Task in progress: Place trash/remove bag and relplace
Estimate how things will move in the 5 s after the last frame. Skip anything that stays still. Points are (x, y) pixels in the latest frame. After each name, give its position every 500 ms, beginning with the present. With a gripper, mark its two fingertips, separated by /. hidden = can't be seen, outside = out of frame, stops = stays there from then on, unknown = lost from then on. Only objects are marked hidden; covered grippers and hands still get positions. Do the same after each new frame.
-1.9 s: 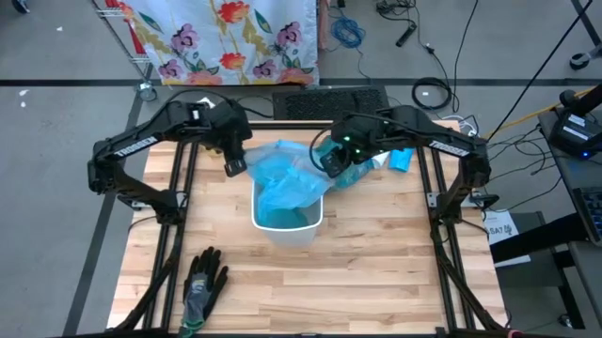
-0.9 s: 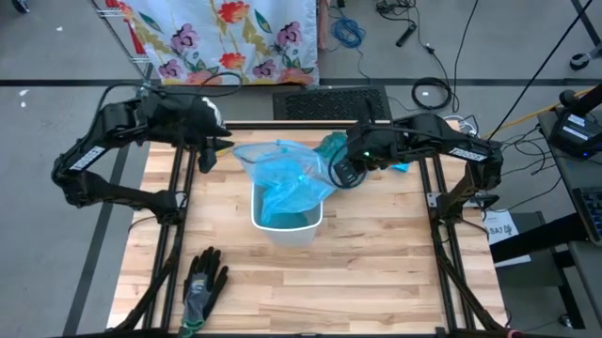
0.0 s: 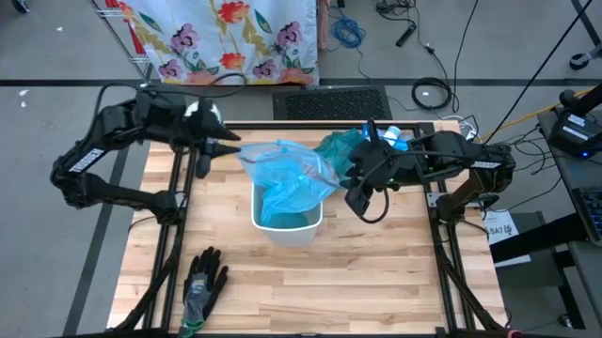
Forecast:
blue plastic trash bag: (287, 180) (289, 180) (291, 181) (293, 183) (294, 187) (290, 193) (290, 196) (293, 198) stops
robot's left gripper: (239, 139)/(239, 149) (267, 149)/(265, 158) (275, 153)/(274, 162) (274, 175)/(274, 176) (269, 201)/(269, 201) (259, 230)/(259, 230) (248, 235)/(248, 235) (223, 251)/(223, 251) (217, 262)/(217, 262) (219, 274)/(219, 275) (220, 275)/(220, 276)
robot's right gripper: (341, 183)/(346, 175) (340, 187)/(343, 178) (340, 192)/(343, 183) (335, 194)/(338, 185) (332, 200)/(332, 200) (323, 232)/(323, 232) (310, 250)/(310, 250) (307, 252)/(307, 252) (303, 259)/(303, 259) (297, 264)/(297, 264) (311, 263)/(311, 263)

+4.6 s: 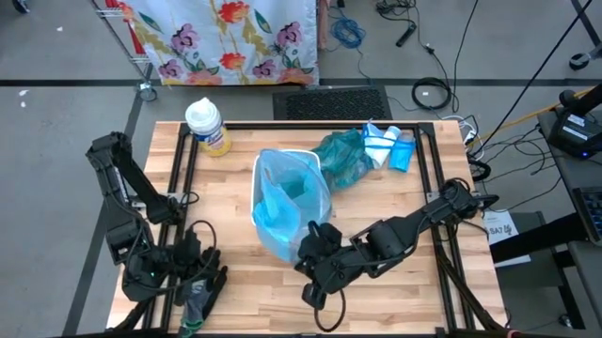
robot's left gripper: (220, 275)/(220, 276) (220, 275)/(220, 276) (224, 271)/(224, 273) (247, 262)/(247, 263) (266, 211)/(266, 211) (284, 201)/(284, 201) (292, 190)/(293, 196) (297, 181)/(296, 198) (292, 185)/(287, 201) (285, 202)/(285, 202) (258, 208)/(258, 208)
robot's right gripper: (296, 266)/(296, 266) (311, 261)/(311, 261) (346, 263)/(346, 263) (351, 265)/(351, 265) (363, 239)/(363, 239) (372, 234)/(372, 234) (372, 234)/(372, 234) (371, 229)/(371, 229) (369, 222)/(369, 222) stops

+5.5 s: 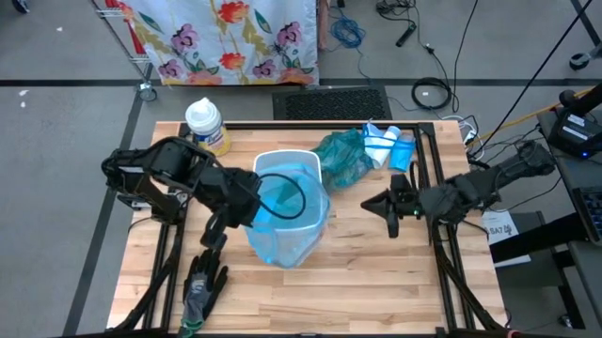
blue plastic trash bag: (288, 215) (288, 213) (287, 202) (285, 191) (284, 180) stops
robot's left gripper: (250, 227)/(250, 227) (256, 215)/(256, 215) (258, 206)/(258, 206) (252, 200)/(252, 200) (241, 205)/(241, 205) (244, 201)/(244, 201) (249, 193)/(249, 193) (251, 187)/(253, 194) (252, 179)/(254, 190) (253, 146)/(255, 152) (278, 170)/(278, 170)
robot's right gripper: (362, 206)/(362, 206) (326, 205)/(326, 205) (306, 181)/(306, 181) (312, 141)/(312, 141) (313, 141)/(313, 141) (318, 143)/(318, 143) stops

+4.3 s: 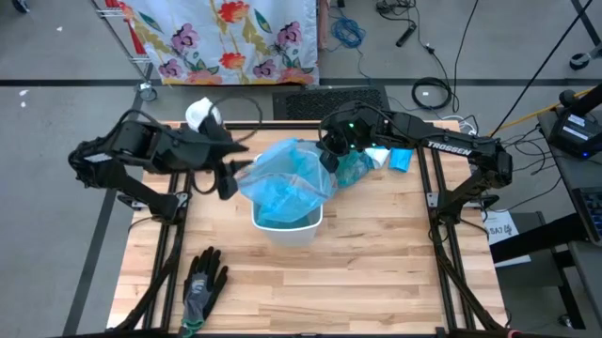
blue plastic trash bag: (288, 181) (286, 180) (285, 179) (285, 179) (290, 183) (290, 183) (289, 184) (290, 187) (294, 190) stops
robot's left gripper: (249, 151)/(253, 162) (269, 156)/(269, 156) (261, 151)/(261, 151) (256, 153)/(256, 153) (259, 173)/(259, 173) (250, 164)/(250, 164) (256, 160)/(256, 160) (279, 157)/(279, 157) (296, 175)/(296, 175) (289, 185)/(289, 185) (277, 197)/(277, 197)
robot's right gripper: (317, 145)/(317, 145) (317, 145)/(317, 145) (320, 147)/(320, 147) (325, 151)/(325, 151) (329, 161)/(329, 161) (340, 153)/(340, 153) (330, 160)/(330, 160) (316, 206)/(316, 206) (316, 227)/(316, 227) (298, 227)/(298, 227) (290, 229)/(290, 229)

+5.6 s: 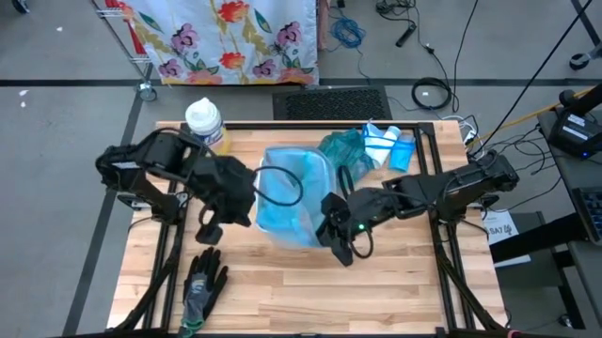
robot's left gripper: (247, 224)/(247, 224) (249, 219)/(249, 219) (244, 224)/(244, 224) (249, 219)/(249, 219) (252, 221)/(252, 221) (258, 219)/(258, 219) (248, 208)/(248, 208) (245, 201)/(245, 201) (245, 194)/(245, 194) (250, 188)/(250, 188) (264, 176)/(266, 183)
robot's right gripper: (308, 242)/(308, 242) (326, 246)/(326, 246) (329, 268)/(329, 268) (335, 252)/(335, 252) (308, 226)/(308, 226) (264, 219)/(264, 219) (259, 253)/(259, 253) (280, 235)/(280, 235) (326, 224)/(326, 224) (357, 252)/(357, 252) (352, 249)/(352, 249)

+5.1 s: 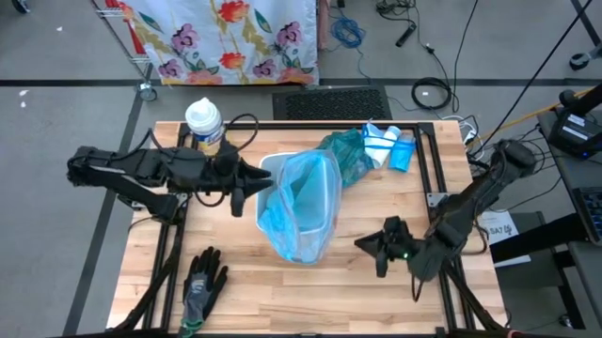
blue plastic trash bag: (301, 207) (301, 207) (301, 207) (302, 207) (302, 207) (302, 207) (301, 203) (297, 192) (300, 190) (298, 193) (296, 195)
robot's left gripper: (271, 175)/(273, 182) (285, 154)/(289, 159) (295, 157)/(299, 162) (292, 156)/(292, 156) (296, 148)/(299, 150) (292, 155)/(296, 160) (290, 160)/(290, 161) (255, 158)/(255, 158) (258, 169)/(258, 169) (260, 171)/(260, 171) (256, 179)/(256, 179)
robot's right gripper: (354, 243)/(354, 243) (359, 231)/(359, 231) (360, 236)/(360, 236) (360, 236)/(360, 236) (360, 236)/(360, 236) (360, 236)/(360, 236) (359, 234)/(359, 234) (359, 224)/(359, 224) (350, 193)/(350, 193) (326, 177)/(326, 177) (318, 192)/(318, 192)

